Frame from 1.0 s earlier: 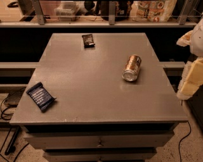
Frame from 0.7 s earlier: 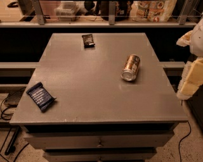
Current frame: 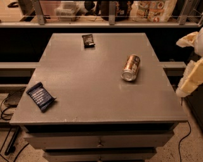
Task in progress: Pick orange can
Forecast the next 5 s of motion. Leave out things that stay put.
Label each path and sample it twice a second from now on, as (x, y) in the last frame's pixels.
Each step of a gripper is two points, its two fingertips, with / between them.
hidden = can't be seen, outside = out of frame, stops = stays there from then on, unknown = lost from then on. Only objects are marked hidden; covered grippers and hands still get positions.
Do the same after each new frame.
orange can: (131, 68) (131, 68) (131, 68) (131, 68) (130, 68) (131, 68) (131, 68) (131, 68) (131, 67) (128, 63) (125, 60)
robot gripper: (179, 94)/(178, 44) (160, 88)/(167, 44) (142, 82)/(157, 43) (128, 77)/(149, 43) (126, 77)/(147, 43) (123, 76)/(147, 46) (121, 76)/(147, 51) (118, 77)/(145, 55) (115, 78)/(143, 59) (117, 73)/(138, 59) (118, 69)/(134, 58)

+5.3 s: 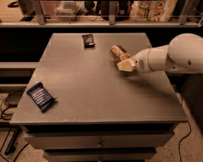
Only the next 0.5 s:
orange can: (122, 57) (123, 43)
robot gripper: (119, 65)/(131, 58) (121, 53)/(134, 44)

